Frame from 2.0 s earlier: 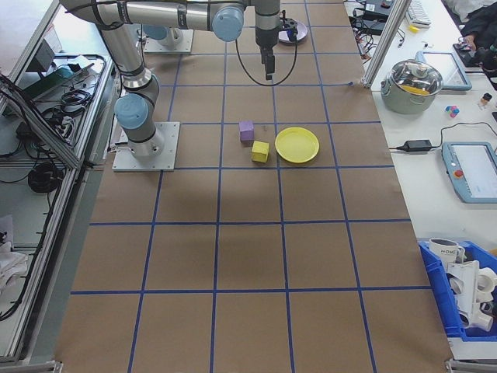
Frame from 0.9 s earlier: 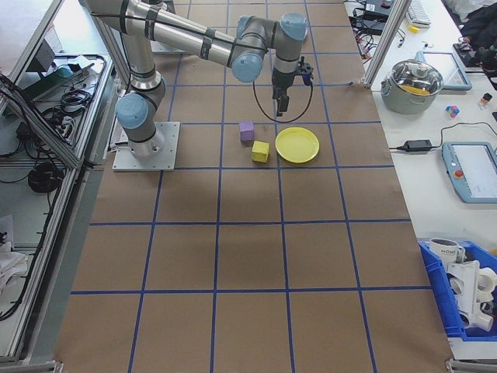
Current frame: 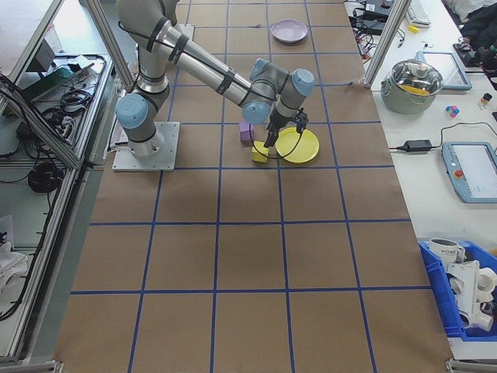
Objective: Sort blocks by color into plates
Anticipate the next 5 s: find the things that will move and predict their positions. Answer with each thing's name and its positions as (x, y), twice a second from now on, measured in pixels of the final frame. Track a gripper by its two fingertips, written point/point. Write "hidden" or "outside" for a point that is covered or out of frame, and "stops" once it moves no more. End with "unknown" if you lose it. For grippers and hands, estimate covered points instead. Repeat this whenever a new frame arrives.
yellow block: (260, 152) (260, 152) (262, 150) (265, 146) (272, 143) (281, 142) (291, 141) (296, 141) stops
right gripper: (266, 147)/(267, 139) (262, 153)/(263, 144) (261, 154)/(262, 145) (263, 150)/(264, 141) (270, 148)/(271, 139) (281, 146)/(281, 138) (292, 144)/(292, 137) (285, 138)/(286, 130) (270, 133)/(271, 126) (260, 134)/(262, 126) (251, 135)/(252, 127)

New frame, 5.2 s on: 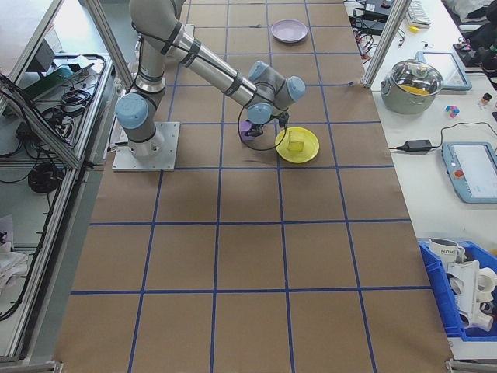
purple block: (246, 131) (251, 108) (257, 86) (259, 74) (257, 70) (257, 67) stops
right gripper: (247, 135)/(248, 127) (252, 113)/(252, 105) (256, 90)/(257, 83) (257, 76)/(258, 70) (255, 71)/(256, 65) (255, 68)/(257, 62) (263, 72)/(264, 66) (272, 76)/(271, 70) (277, 78)/(276, 72) (276, 74)/(276, 69) (277, 73)/(277, 68)
left gripper: outside outside outside outside outside outside outside outside (274, 43)/(274, 38) (271, 47)/(271, 42) (268, 52)/(268, 47)

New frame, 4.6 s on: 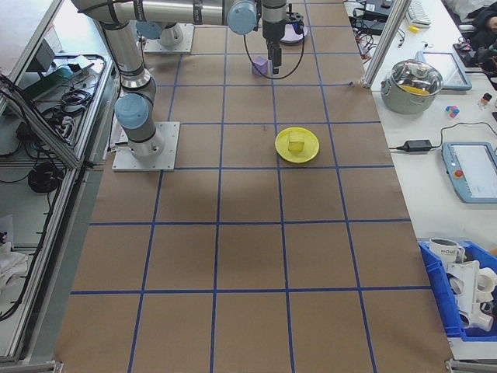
left gripper: (271, 48)/(271, 43) (267, 53)/(267, 48) (262, 58)/(263, 53) (259, 65)/(259, 58) (256, 67)/(258, 61) (254, 69)/(256, 63) (256, 68)/(257, 62) (257, 67)/(259, 61) (266, 57)/(267, 52) (275, 48)/(276, 42) (281, 41)/(282, 35)

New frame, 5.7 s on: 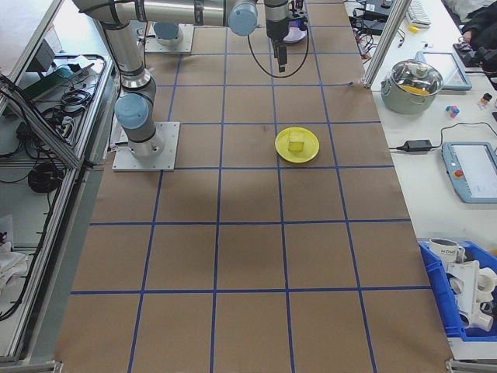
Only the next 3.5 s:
left gripper: (289, 32)/(290, 26) (290, 28)/(291, 22) (292, 24)/(292, 18) (288, 25)/(289, 20) (283, 29)/(283, 23) (279, 31)/(279, 26) stops

